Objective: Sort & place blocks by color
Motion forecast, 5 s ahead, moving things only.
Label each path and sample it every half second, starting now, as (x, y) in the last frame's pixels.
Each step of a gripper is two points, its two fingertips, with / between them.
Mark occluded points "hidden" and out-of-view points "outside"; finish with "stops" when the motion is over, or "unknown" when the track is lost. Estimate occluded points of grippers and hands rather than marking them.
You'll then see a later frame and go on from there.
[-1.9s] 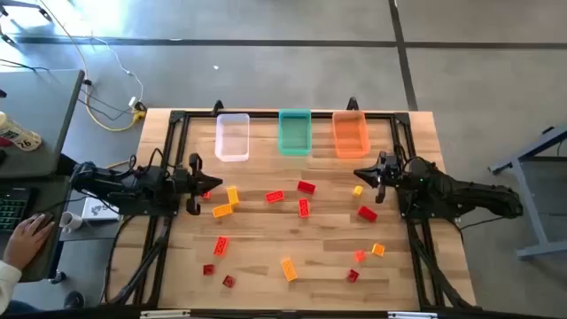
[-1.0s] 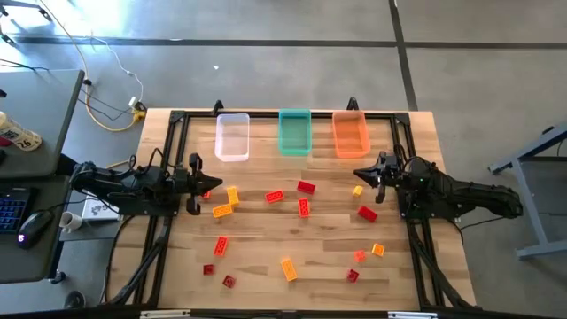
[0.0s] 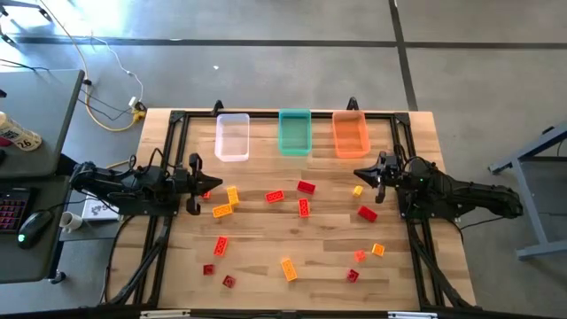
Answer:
robot's left gripper: (223, 183)/(223, 183) (223, 183)/(223, 183) (223, 183)/(223, 183) (223, 183)/(223, 183) (222, 179)/(222, 179) (221, 178)/(221, 178) (209, 161)/(208, 166) (185, 139)/(183, 152) (204, 151)/(204, 166) (218, 183)/(216, 197) (218, 195)/(218, 208)

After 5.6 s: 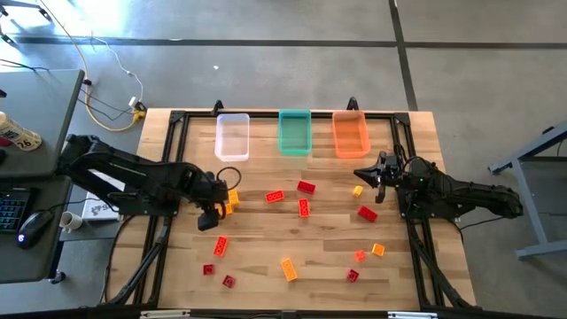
robot's left gripper: (218, 203)/(219, 215) (223, 206)/(225, 219) (222, 208)/(224, 220) (223, 205)/(226, 216) (224, 207)/(225, 211) (227, 209)/(228, 211) (239, 191)/(240, 194) (243, 147)/(245, 149) (232, 131)/(234, 133) (229, 132)/(232, 134) (234, 132)/(239, 136)

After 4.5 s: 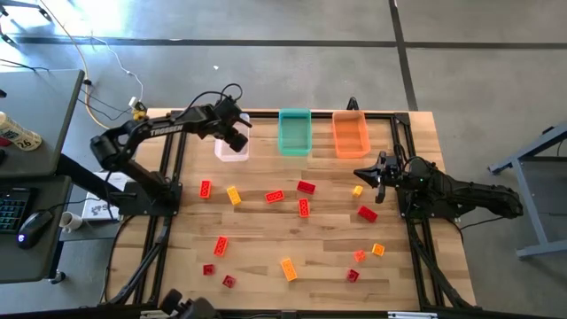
long yellow block: hidden hidden (230, 136) (231, 135) (236, 141) (236, 140) (236, 139) (237, 137) (239, 136) (235, 127) (237, 118)
robot's left gripper: (229, 132)/(232, 134) (234, 132)/(239, 136) (231, 129)/(237, 135) (232, 132)/(239, 137) (240, 137)/(246, 140) (239, 136)/(246, 138) (238, 135)/(245, 138) (240, 136)/(246, 137) (242, 132)/(248, 133) (237, 122)/(243, 123) (236, 116)/(241, 116)
robot's right gripper: (353, 172)/(353, 172) (353, 172)/(353, 172) (353, 172)/(353, 172) (353, 172)/(353, 172) (356, 164)/(356, 164) (373, 138)/(373, 138) (377, 124)/(377, 124) (342, 110)/(342, 110) (300, 104)/(300, 104) (256, 119)/(256, 119) (239, 130)/(239, 130)

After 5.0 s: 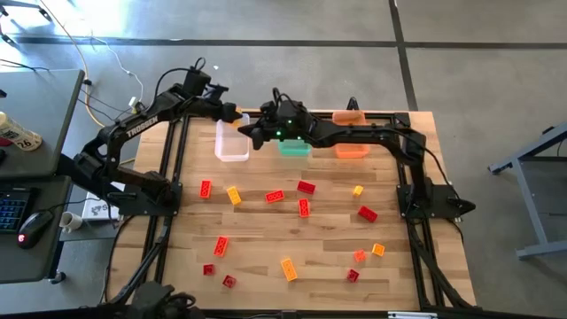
long yellow block: (237, 118) (236, 115) hidden hidden hidden hidden (229, 146) (229, 146) (229, 146) hidden (229, 146)
robot's left gripper: (236, 116)/(241, 116) (234, 114)/(240, 114) (238, 121)/(245, 122) (238, 122)/(246, 122) (235, 126)/(243, 127) (234, 130)/(242, 131) (228, 125)/(236, 128) (225, 125)/(233, 129) (226, 132)/(233, 137) (231, 140)/(237, 146) (232, 143)/(238, 149)
robot's right gripper: (239, 130)/(239, 130) (237, 135)/(237, 135) (235, 133)/(235, 133) (238, 130)/(238, 130) (239, 130)/(239, 130) (242, 128)/(242, 128) (237, 140)/(237, 140) (238, 151)/(238, 151) (255, 159)/(255, 159) (284, 170)/(284, 170) (320, 182)/(320, 182)

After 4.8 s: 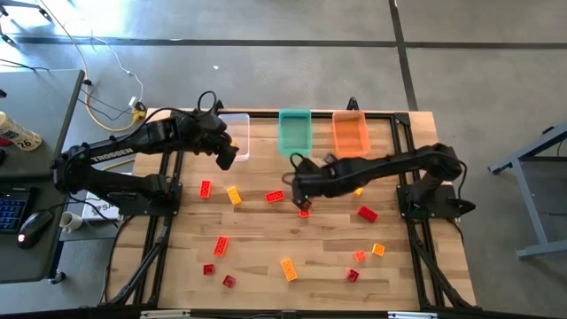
robot's right gripper: (307, 179)/(307, 179) (335, 180)/(335, 180) (350, 187)/(350, 187) (368, 197)/(368, 197) (365, 208)/(366, 205) (364, 212)/(370, 202) (363, 216)/(369, 206) (363, 219)/(370, 210) (365, 220)/(369, 216) (352, 218)/(357, 214) (333, 182)/(338, 179)

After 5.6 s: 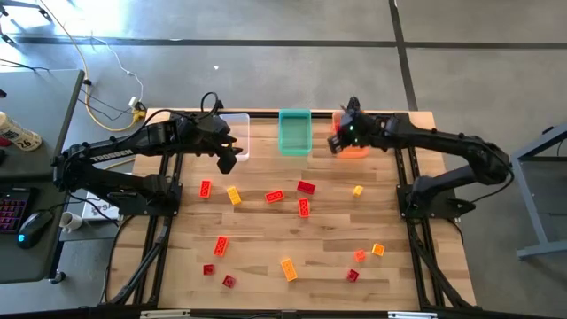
long red block: (342, 130) (347, 125) (346, 136) (344, 145) stops
robot's left gripper: (237, 141)/(242, 150) (237, 141)/(242, 150) (237, 143)/(242, 151) (234, 146)/(240, 153) (234, 146)/(240, 153) (235, 146)/(240, 154) (233, 150)/(238, 157) (219, 161)/(227, 163) (215, 163)/(225, 163) (221, 177)/(231, 176) (224, 188)/(234, 186)
robot's right gripper: (338, 134)/(343, 132) (347, 128)/(352, 126) (344, 142)/(348, 140) (345, 144)/(350, 141) (344, 146)/(352, 141) (342, 137)/(351, 132) (336, 141)/(345, 136) (331, 141)/(340, 136) (330, 144)/(338, 137) stops

